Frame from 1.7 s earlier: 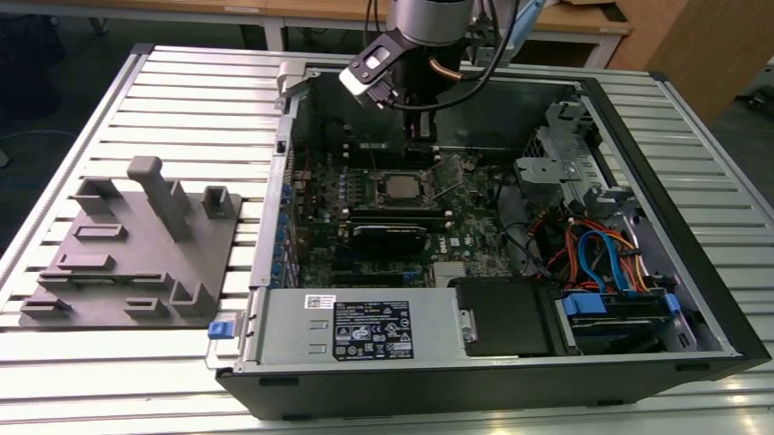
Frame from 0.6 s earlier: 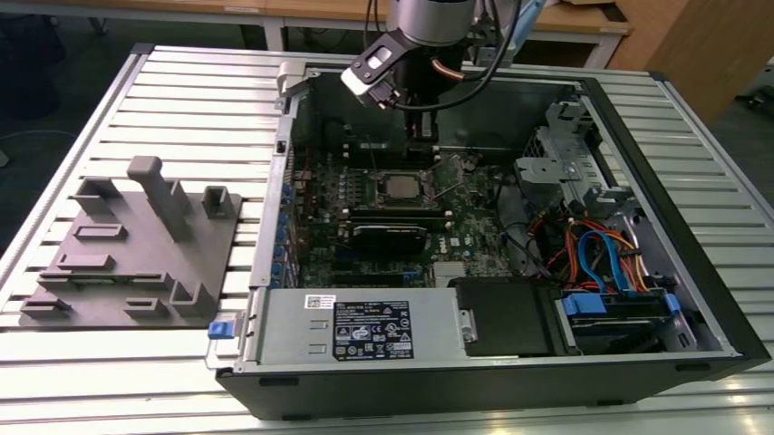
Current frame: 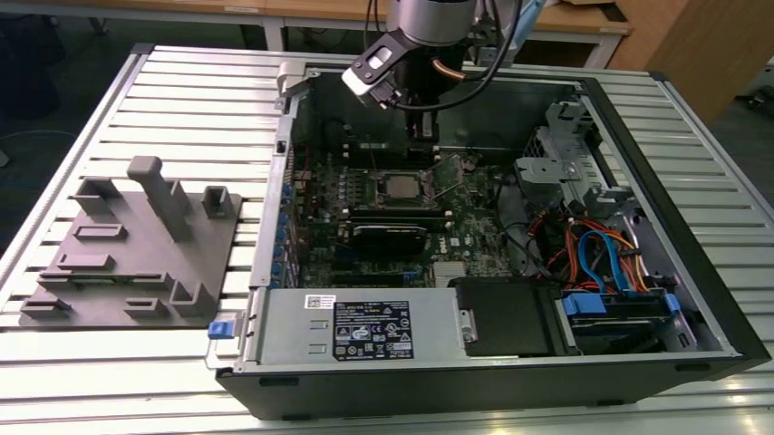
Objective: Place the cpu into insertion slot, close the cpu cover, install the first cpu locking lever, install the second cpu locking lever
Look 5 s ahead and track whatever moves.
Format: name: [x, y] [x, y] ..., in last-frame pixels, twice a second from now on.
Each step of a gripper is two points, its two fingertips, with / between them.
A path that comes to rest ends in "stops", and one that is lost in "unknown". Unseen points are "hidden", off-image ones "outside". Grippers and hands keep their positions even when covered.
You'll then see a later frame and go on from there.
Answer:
gripper: [411, 167]/[411, 167] [413, 167]/[413, 167] [415, 168]/[415, 167] [416, 168]/[416, 167] [418, 168]/[418, 167] [420, 168]/[420, 167] [421, 168]/[421, 167] [425, 168]/[425, 167] stops

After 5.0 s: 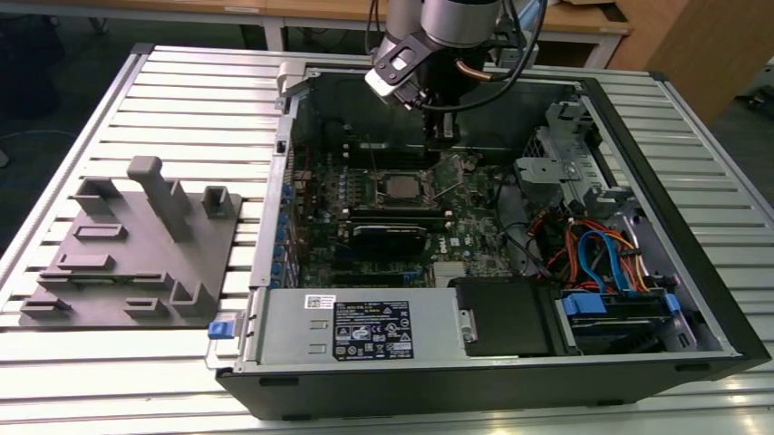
gripper: [428, 168]/[428, 167] [428, 168]/[428, 168] [428, 168]/[428, 168] [428, 168]/[428, 168] [433, 169]/[433, 169] [442, 170]/[442, 170] [451, 171]/[451, 171] [454, 172]/[454, 172] stops

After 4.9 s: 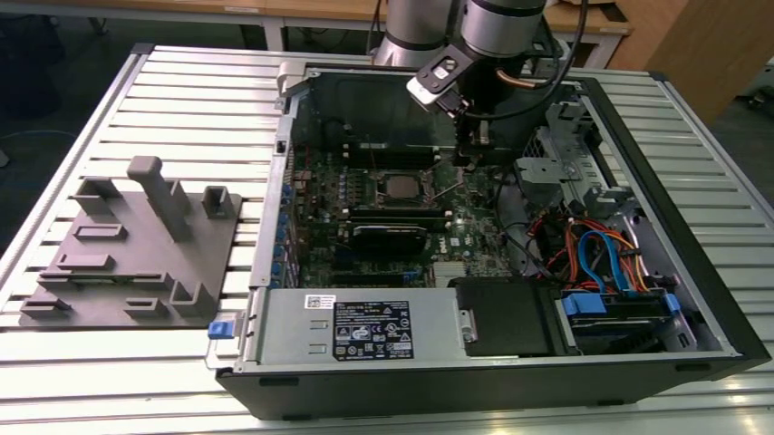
gripper: [456, 172]/[456, 172] [463, 172]/[463, 172] [472, 173]/[472, 173] [473, 176]/[473, 176] [471, 179]/[471, 178] [463, 178]/[463, 178] [463, 178]/[463, 178] [463, 178]/[463, 178] [463, 178]/[463, 178] [462, 176]/[462, 176] [454, 175]/[454, 175]

